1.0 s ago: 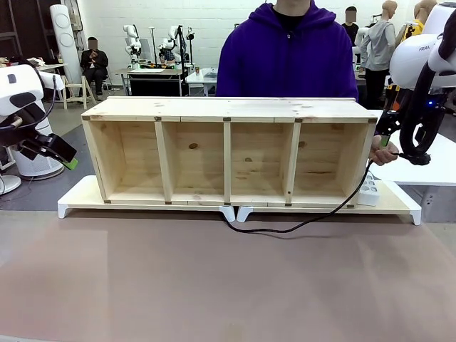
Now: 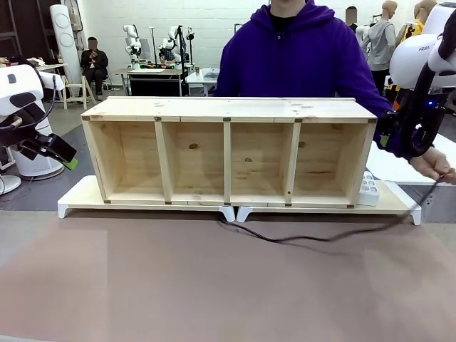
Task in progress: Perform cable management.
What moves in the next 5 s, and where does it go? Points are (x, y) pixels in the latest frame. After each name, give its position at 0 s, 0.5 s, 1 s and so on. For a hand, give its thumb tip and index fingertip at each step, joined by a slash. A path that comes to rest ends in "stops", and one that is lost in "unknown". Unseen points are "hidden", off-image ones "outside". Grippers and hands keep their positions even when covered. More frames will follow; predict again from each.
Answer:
black power cable: (351, 233) (356, 250) (338, 239) (337, 238) (338, 234) stops
human hand: (451, 173)/(450, 181) (448, 151)/(444, 161) (453, 133)/(452, 144) (441, 130)/(441, 139) (368, 169)/(366, 174) (366, 170)/(366, 176) (366, 170)/(365, 177) (365, 167)/(363, 172) (366, 170)/(364, 176) (365, 169)/(369, 175) (365, 174)/(369, 180)

